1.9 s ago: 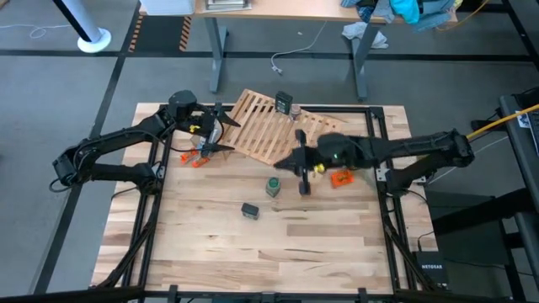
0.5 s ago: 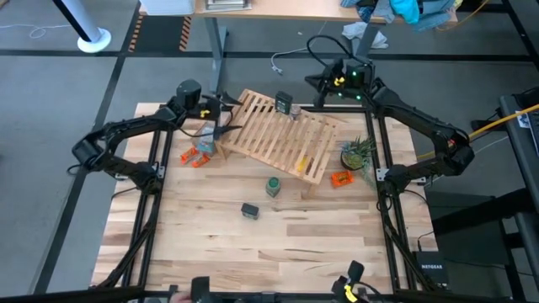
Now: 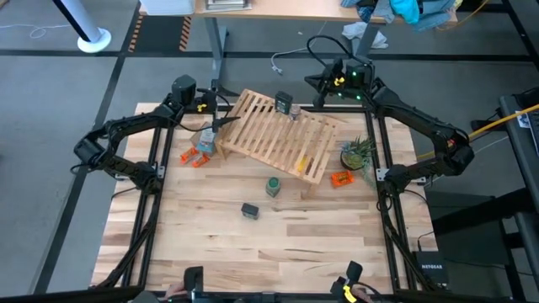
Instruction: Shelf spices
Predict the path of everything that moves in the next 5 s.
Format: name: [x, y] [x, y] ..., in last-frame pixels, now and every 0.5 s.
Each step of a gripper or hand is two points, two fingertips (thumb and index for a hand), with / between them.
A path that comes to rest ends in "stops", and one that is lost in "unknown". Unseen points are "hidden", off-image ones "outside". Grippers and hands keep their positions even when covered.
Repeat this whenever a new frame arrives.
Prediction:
small pink spice jar: [295, 112] [295, 112] [295, 112] [295, 112] [295, 112] [294, 112] [292, 113] [287, 127] [279, 150] [272, 173] [274, 195]
robot's right gripper: [305, 79]/[305, 78] [308, 85]/[310, 83] [301, 105]/[308, 94] [295, 118]/[301, 105] [290, 122]/[296, 110] [290, 121]/[295, 113] [288, 125]/[292, 117] [286, 127]/[290, 118] [277, 150]/[279, 140] [270, 182]/[271, 171] [276, 221]/[278, 209]

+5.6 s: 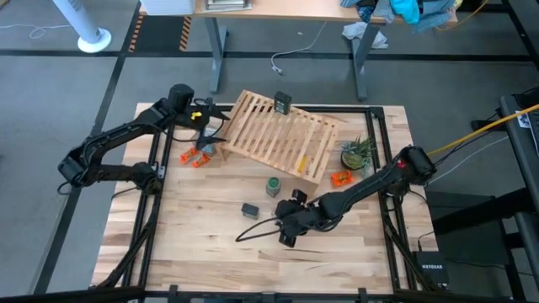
small pink spice jar: [277, 221] [274, 224] [272, 228] hidden hidden hidden hidden [264, 221] [265, 225] [266, 230] [266, 231]
robot's left gripper: [229, 120]/[226, 140] [227, 124]/[223, 144] [227, 127]/[223, 147] [228, 129]/[223, 148] stops
robot's right gripper: [276, 224]/[280, 213] [271, 228]/[275, 218] [267, 229]/[272, 219] [265, 233]/[272, 217] [265, 238]/[271, 221] [260, 249]/[264, 233] [254, 235]/[262, 220] [251, 223]/[261, 209] [258, 232]/[265, 216] [262, 238]/[267, 221] [265, 241]/[269, 224]

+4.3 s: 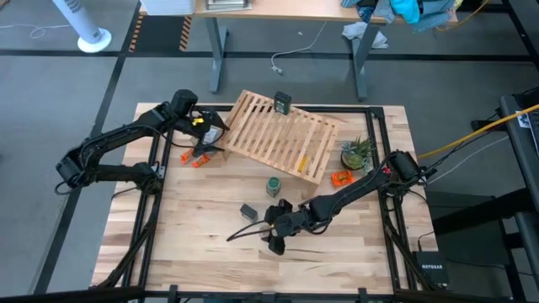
small pink spice jar: [266, 230] [266, 231] [265, 232] [265, 232] [265, 232] [265, 231] [263, 226] [262, 216] [260, 210] stops
robot's right gripper: [261, 238]/[266, 222] [265, 241]/[269, 224] [264, 241]/[269, 224] [261, 242]/[265, 225] [261, 242]/[265, 225] [262, 236]/[264, 226] [260, 230]/[263, 222] [260, 219]/[265, 212] [258, 211]/[264, 206] [259, 200]/[266, 197] [258, 200]/[265, 197]

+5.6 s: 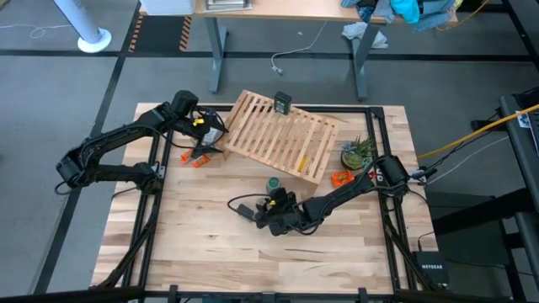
robot's right gripper: [256, 204]/[265, 199] [257, 212]/[265, 205] [257, 211]/[265, 204] [255, 211]/[263, 204] [254, 210]/[262, 203] [254, 205]/[262, 198] [254, 205]/[262, 198] [254, 207]/[262, 200] [254, 209]/[262, 202] [252, 215]/[261, 205] [249, 218]/[261, 204]

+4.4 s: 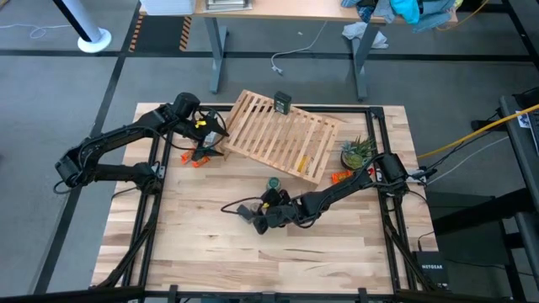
hand on the left: outside outside outside outside outside outside outside outside [207, 293]/[208, 284] [225, 277]/[227, 266] [239, 270]/[242, 259]
robot's left gripper: [228, 136]/[223, 155] [228, 136]/[223, 155] [228, 136]/[223, 155] [228, 136]/[223, 155] [228, 135]/[223, 154] [234, 145]/[226, 163] [232, 186]/[212, 201] [256, 116]/[259, 139] [256, 86]/[258, 102] [270, 81]/[269, 97] [275, 87]/[272, 101]
robot's right gripper: [252, 214]/[260, 206] [249, 218]/[262, 204] [247, 213]/[258, 199] [240, 213]/[248, 198] [237, 215]/[241, 195] [261, 199]/[270, 176] [275, 186]/[288, 165] [278, 183]/[292, 163] stops

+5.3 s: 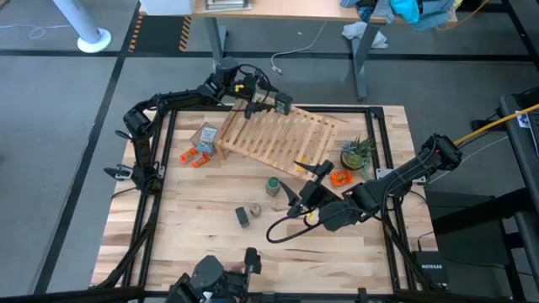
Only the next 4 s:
black spice tin: [283, 103] [284, 105] [283, 107] [283, 108] [282, 106] [276, 97] [255, 126] [238, 147] [226, 163]
hand on the left: [243, 274]/[247, 264] [247, 280]/[250, 270] [250, 283]/[253, 272] [250, 282]/[253, 273] [245, 284]/[248, 277] [232, 285]/[236, 279] outside outside outside
robot's left gripper: [278, 91]/[275, 106] [279, 97]/[276, 111] [283, 101]/[279, 117] [282, 102]/[279, 115] [280, 104]/[279, 110] [273, 94]/[273, 100] [249, 120]/[248, 126] [232, 151]/[232, 156] [222, 165]/[224, 170]
robot's right gripper: [280, 181]/[295, 161] [282, 181]/[295, 162] [286, 177]/[300, 159] [284, 163]/[297, 147] [287, 160]/[300, 144] [301, 159]/[316, 145] [302, 159]/[316, 145] [302, 161]/[316, 147] [301, 163]/[315, 149]

